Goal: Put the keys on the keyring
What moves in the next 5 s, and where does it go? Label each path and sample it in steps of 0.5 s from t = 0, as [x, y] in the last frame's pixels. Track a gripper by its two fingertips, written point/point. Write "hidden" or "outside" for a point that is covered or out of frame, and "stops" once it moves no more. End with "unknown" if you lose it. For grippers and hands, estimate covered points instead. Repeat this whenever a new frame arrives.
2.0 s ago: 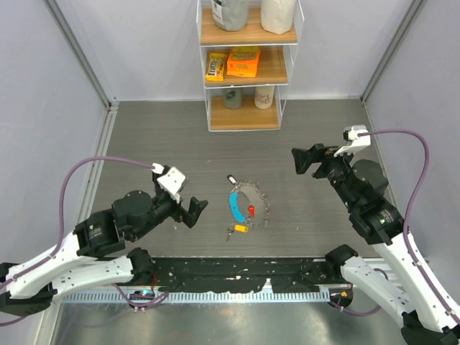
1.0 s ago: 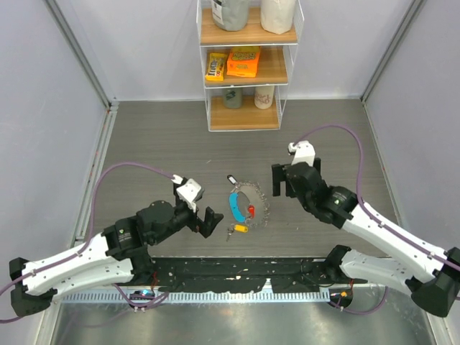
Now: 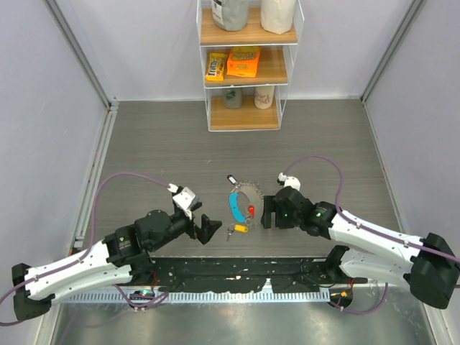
robot's left gripper: [202, 204]/[221, 221] [214, 206]/[232, 219] [242, 194]/[257, 205] [262, 187]/[273, 195] [255, 179]/[268, 185] [251, 176]/[263, 180] [251, 176]/[261, 180] [252, 179]/[261, 182] [255, 182]/[261, 184] [260, 183]/[260, 183] [261, 183]/[261, 183]
robot's right gripper: [263, 221]/[283, 220] [260, 204]/[280, 203] [275, 195]/[294, 196] [282, 199]/[300, 202] [284, 198]/[303, 201] [284, 200]/[302, 203] stops

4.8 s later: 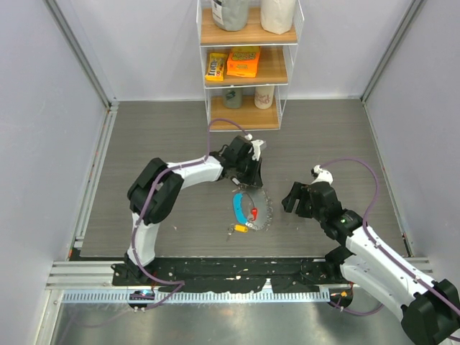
metal keyring plate with blue handle: [253, 207] [261, 205] [269, 202] [250, 219] [236, 236] [239, 239] [239, 239] [239, 245] [253, 262] [261, 276] [266, 290]
robot's left gripper: [261, 183]/[261, 183] [264, 185]/[264, 185] [261, 193]/[261, 193] [250, 204]/[250, 204] [241, 216]/[241, 216] [239, 217]/[239, 217] [239, 217]/[239, 217] [237, 221]/[237, 221] [229, 210]/[228, 227] [224, 215]/[221, 234] [221, 223]/[215, 244]
robot's right gripper: [284, 202]/[301, 205] [279, 197]/[295, 196] [273, 197]/[283, 189] [260, 214]/[263, 197] [256, 225]/[256, 206] [248, 230]/[247, 212] [242, 230]/[241, 217] [239, 225]/[239, 224] [249, 234]/[249, 234] [260, 265]/[260, 264] [275, 287]/[274, 287]

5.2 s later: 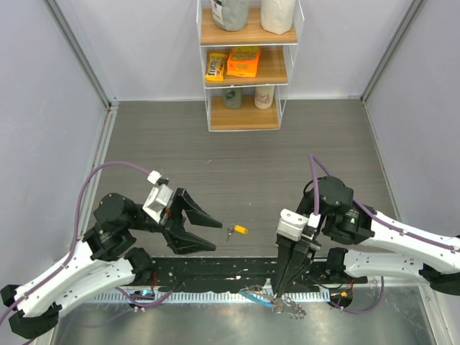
metal keyring plate with blue handle: [273, 300] [272, 302] [272, 302] [275, 302] [265, 295] [253, 286] [249, 282] [250, 284] [250, 280] [246, 258] [239, 247]
robot's left gripper: [221, 225]/[216, 245] [224, 225]/[219, 244] [228, 225]/[221, 244] [231, 229]/[215, 259] [239, 241]/[217, 271] [241, 248]/[219, 276] [241, 256]/[223, 278] [237, 268]/[234, 271] [236, 267]/[234, 269] [234, 244]/[234, 246] [226, 241]/[227, 244]
robot's right gripper: [276, 294]/[275, 294] [277, 297]/[276, 297] [279, 298]/[278, 298] [280, 295]/[280, 295] [272, 288]/[271, 287] [256, 278]/[256, 277] [253, 275]/[252, 274] [252, 274]/[252, 273] [266, 275]/[263, 272] [269, 242]/[269, 213] [252, 229]/[255, 203]

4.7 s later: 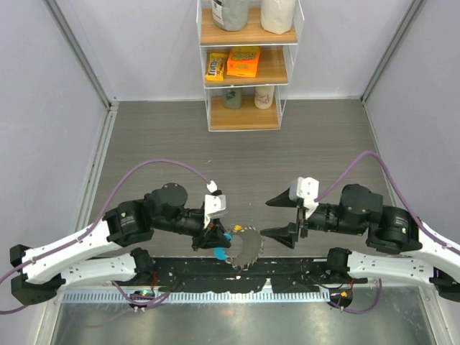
robot's left gripper: [230, 241]/[230, 244] [226, 241]/[227, 243] [227, 241]/[228, 243] [227, 241]/[227, 243] [227, 241]/[227, 244] [225, 242]/[226, 245] [227, 240]/[227, 243] [225, 240]/[226, 242] [227, 239]/[227, 243] [226, 240]/[226, 245] [232, 234]/[230, 253]
robot's right gripper: [259, 231]/[264, 204] [252, 233]/[252, 209] [241, 240]/[237, 220] [242, 241]/[239, 226] [239, 238]/[237, 229] [236, 231]/[236, 230] [237, 228]/[237, 228] [238, 226]/[238, 225] [236, 222]/[236, 222] [236, 221]/[236, 220] [238, 218]/[238, 218]

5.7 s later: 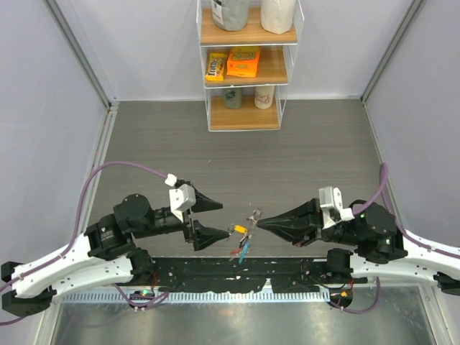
metal keyring plate with blue handle: [247, 235] [260, 246] [260, 256] [248, 244] [240, 236] [241, 232] [240, 233] [244, 234] [245, 235] [243, 237] [242, 241]
robot's left gripper: [223, 207]/[230, 233] [230, 208]/[230, 238] [235, 217]/[225, 252] [231, 227]/[220, 249] [235, 220]/[227, 238] [242, 217]/[235, 234] [237, 217]/[229, 236] [240, 217]/[232, 235] [240, 216]/[233, 235] [240, 216]/[233, 235] [242, 221]/[239, 229]
robot's right gripper: [257, 222]/[257, 222] [266, 239]/[266, 239] [259, 245]/[259, 245] [249, 233]/[248, 232] [243, 219]/[243, 219] [246, 218]/[246, 217] [248, 218]/[248, 217] [248, 220]/[248, 219] stops

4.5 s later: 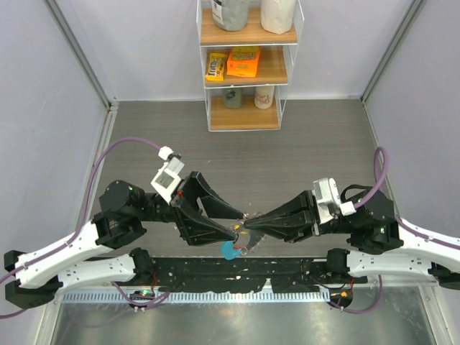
metal keyring plate with blue handle: [243, 236] [242, 241] [247, 241] [245, 241] [247, 237] [247, 240] [245, 242] [242, 244] [238, 237] [229, 225] [218, 215]
robot's left gripper: [240, 216]/[234, 235] [242, 221]/[239, 229] [240, 226]/[240, 226] [238, 225]/[238, 226] [239, 230]/[239, 230] [242, 233]/[242, 233] [236, 233]/[236, 233] [235, 232]/[235, 232] [235, 223]/[234, 223] [220, 211]/[220, 211] [214, 197]/[214, 197]
robot's right gripper: [245, 223]/[245, 222] [244, 221]/[244, 220] [243, 219]/[243, 219] [250, 226]/[249, 214] [261, 238]/[257, 217] [244, 242]/[241, 229] [244, 242]/[241, 230] [236, 237]/[234, 226] [239, 226]/[238, 212] [254, 210]/[264, 189] [252, 217]/[265, 204]

